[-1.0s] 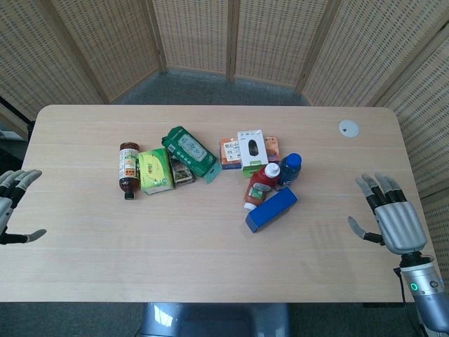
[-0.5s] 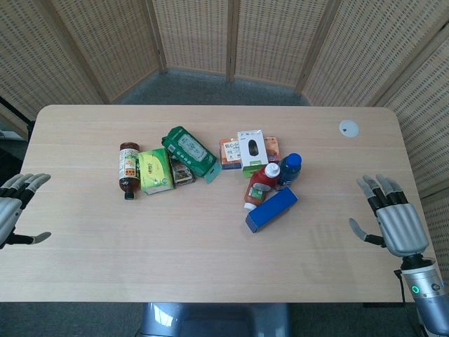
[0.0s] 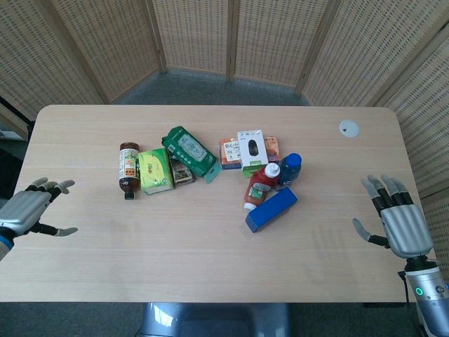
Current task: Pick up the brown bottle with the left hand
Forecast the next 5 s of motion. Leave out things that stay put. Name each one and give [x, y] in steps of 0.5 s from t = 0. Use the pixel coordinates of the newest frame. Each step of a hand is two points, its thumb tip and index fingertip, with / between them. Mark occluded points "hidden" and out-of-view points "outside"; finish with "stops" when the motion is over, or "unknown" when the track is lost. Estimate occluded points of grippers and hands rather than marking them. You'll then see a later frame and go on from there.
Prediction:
brown bottle: [129, 169] [129, 169] [129, 169] [131, 167] [136, 167] [137, 168] [133, 173] [133, 173] [132, 174] [129, 179] [130, 180]
yellow-green tissue pack: [156, 171] [156, 171] [156, 170] [160, 170] [168, 167] stops
dark snack packet: [180, 166] [180, 166] [180, 166] [182, 164] [186, 157] stops
dark green wipes pack: [191, 153] [191, 153] [191, 153] [194, 151] [203, 146] stops
left hand: [77, 229]/[74, 182] [104, 221]/[101, 182] [126, 221]/[122, 188] [143, 219]/[134, 188] [155, 214]/[146, 185] [150, 219]/[151, 181] [118, 213]/[129, 170] [120, 204]/[133, 164] [125, 200]/[140, 164] [131, 200]/[142, 171] [135, 195]/[142, 173]
right hand: [354, 219]/[362, 180] [361, 220]/[371, 180] [369, 222]/[380, 182] [374, 224]/[386, 184] [376, 225]/[389, 185] [378, 225]/[391, 185] [374, 224]/[387, 185] [378, 224]/[391, 185] [382, 225]/[396, 186] [388, 226]/[402, 187] [384, 225]/[398, 186]

